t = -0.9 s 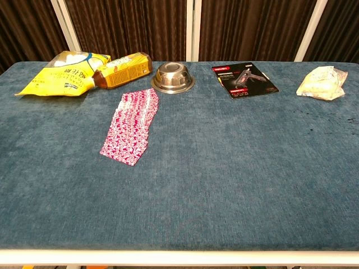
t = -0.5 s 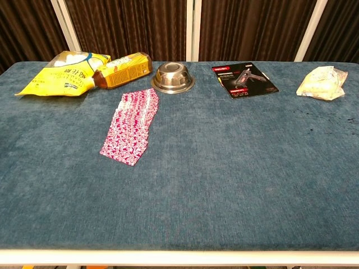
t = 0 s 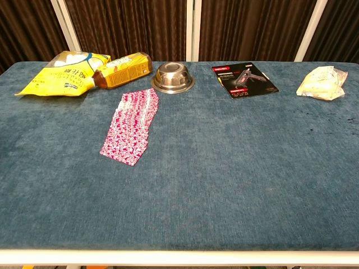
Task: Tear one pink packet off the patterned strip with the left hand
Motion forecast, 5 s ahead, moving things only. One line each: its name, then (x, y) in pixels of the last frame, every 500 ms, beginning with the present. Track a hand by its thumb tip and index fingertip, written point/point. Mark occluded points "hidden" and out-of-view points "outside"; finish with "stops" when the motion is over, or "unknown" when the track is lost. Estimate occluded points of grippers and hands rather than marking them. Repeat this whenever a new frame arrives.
pink patterned card: (123, 150) (123, 150) (123, 150) (123, 150) (123, 150) (121, 147) (101, 145) (79, 141) (60, 137) (57, 136) hidden
pink patterned card: (124, 146) (124, 146) (124, 146) (124, 146) (124, 146) (122, 145) (117, 146) stops
left robot hand: outside outside (13, 138)/(38, 99) (73, 184)/(109, 150) (99, 179)/(128, 152) (101, 176)/(130, 150) (80, 174)/(110, 148) (58, 168)/(87, 143) (38, 156)/(66, 133) (66, 158)/(95, 132) (89, 162)/(117, 137)

